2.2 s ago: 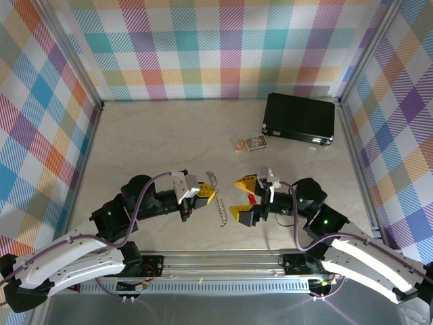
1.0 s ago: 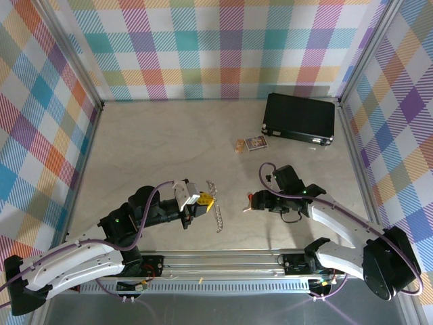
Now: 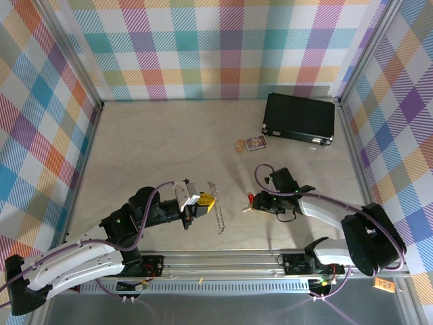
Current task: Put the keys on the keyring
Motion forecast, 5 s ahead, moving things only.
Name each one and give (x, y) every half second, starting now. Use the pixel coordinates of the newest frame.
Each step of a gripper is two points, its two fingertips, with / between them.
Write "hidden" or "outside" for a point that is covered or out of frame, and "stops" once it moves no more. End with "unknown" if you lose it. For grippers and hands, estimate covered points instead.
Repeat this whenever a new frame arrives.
key with red tag: (250, 203) (249, 204) (249, 204) (249, 205) (248, 207) (246, 211) (244, 218) (245, 222) stops
robot's right gripper: (254, 205)/(261, 206) (254, 203)/(258, 204) (253, 202)/(258, 204) (254, 203)/(257, 204) (255, 203)/(256, 203) (254, 204)/(254, 204) (251, 220)/(251, 220) (249, 222)/(253, 221) (248, 219)/(257, 217) (247, 223)/(253, 222) (248, 222)/(252, 221)

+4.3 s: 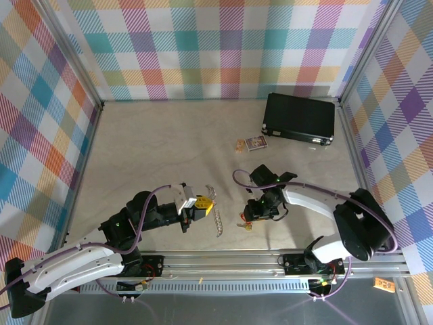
robot's right gripper: (248, 220)/(255, 219) (248, 222)/(252, 222) (248, 222)/(251, 222) (250, 223)/(251, 223) (249, 218)/(249, 218) (246, 220)/(246, 219) (244, 220)/(251, 218) (245, 212)/(257, 211) (244, 216)/(253, 215) (244, 217)/(250, 216) (245, 217)/(249, 217)

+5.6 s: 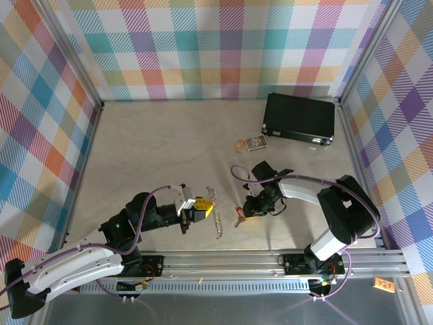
key with red tag: (239, 217) (239, 215) (239, 214) (237, 207) (227, 211) (221, 214) stops
robot's right gripper: (245, 216)/(248, 216) (246, 216)/(246, 216) (245, 213)/(246, 213) (238, 204)/(239, 203) (228, 206)/(228, 205) (222, 211)/(222, 211) (221, 207)/(221, 207) stops

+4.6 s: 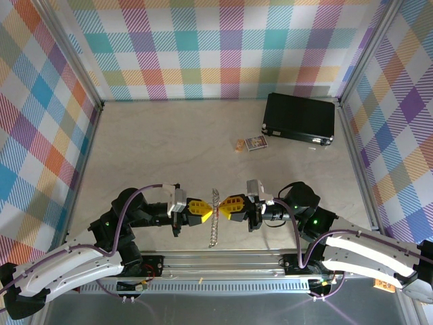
key with red tag: (219, 212) (219, 212) (219, 213) (220, 213) (220, 213) (219, 213) (219, 213) (219, 213) (219, 213) (219, 216) (225, 219)
robot's right gripper: (220, 208)/(220, 208) (220, 209)/(220, 208) (220, 210)/(220, 209) (221, 209)/(221, 209) (220, 209)/(220, 208) (220, 209)/(220, 208) (219, 209)/(219, 208) (219, 209)/(219, 209) (219, 209)/(219, 209) (219, 213)/(219, 213) (227, 215)/(227, 215)

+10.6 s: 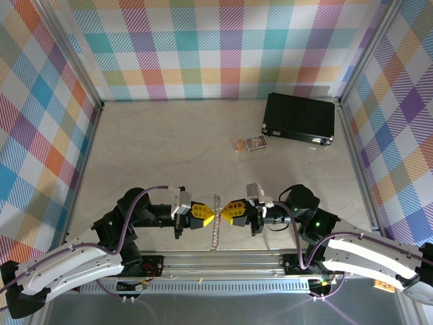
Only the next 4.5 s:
metal keyring holder: (216, 222) (217, 222) (218, 223) (218, 222) (219, 222) (218, 220) (214, 214) (206, 208) stops
key with red tag: (220, 217) (220, 218) (221, 218) (222, 218) (223, 218) (224, 218) (226, 218) (232, 218) (238, 219) (241, 220)
robot's left gripper: (214, 215)/(214, 215) (214, 215)/(214, 215) (214, 215)/(214, 215) (216, 215)/(216, 215) (216, 214)/(216, 215) (216, 215)/(216, 215) (210, 204)/(210, 204) (203, 200)/(203, 200) stops
robot's right gripper: (222, 214)/(222, 214) (221, 214)/(221, 214) (221, 215)/(221, 215) (224, 215)/(224, 215) (228, 215)/(228, 215) (226, 215)/(226, 215) (231, 215)/(231, 215) (236, 213)/(236, 213) (240, 216)/(240, 216) (243, 217)/(244, 217)

